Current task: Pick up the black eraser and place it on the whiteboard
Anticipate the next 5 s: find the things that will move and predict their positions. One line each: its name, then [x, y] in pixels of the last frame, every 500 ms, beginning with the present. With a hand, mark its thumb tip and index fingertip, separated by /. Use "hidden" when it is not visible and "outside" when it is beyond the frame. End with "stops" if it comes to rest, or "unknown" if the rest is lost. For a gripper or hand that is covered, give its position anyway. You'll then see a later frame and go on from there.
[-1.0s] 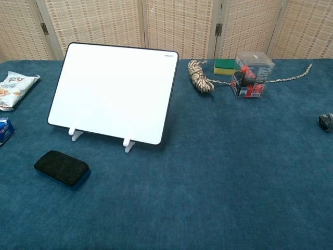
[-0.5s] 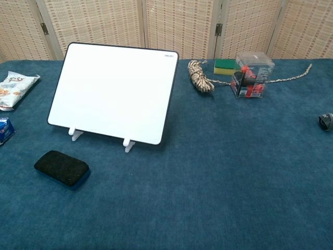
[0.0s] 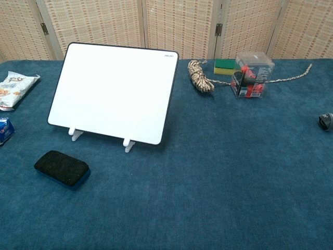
black eraser: [62, 170] [62, 170] [62, 170] [62, 170] [62, 170] [60, 171] [57, 162] [55, 99] [91, 78] [123, 79] [126, 80]
robot hand: outside [0, 186]/[36, 142] [28, 180]/[63, 143] [43, 181]/[76, 149] [45, 181]/[73, 154] [46, 180]/[68, 157] [44, 171]/[62, 149] [45, 111]/[55, 83] [82, 91]/[90, 62] [114, 90]/[123, 66] [118, 91]/[127, 68]

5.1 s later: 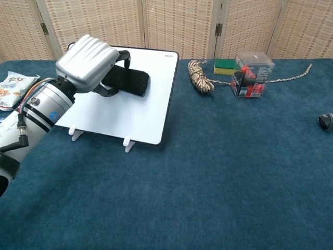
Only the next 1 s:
robot hand: [118, 91]/[126, 69] [115, 97]/[132, 58] outside

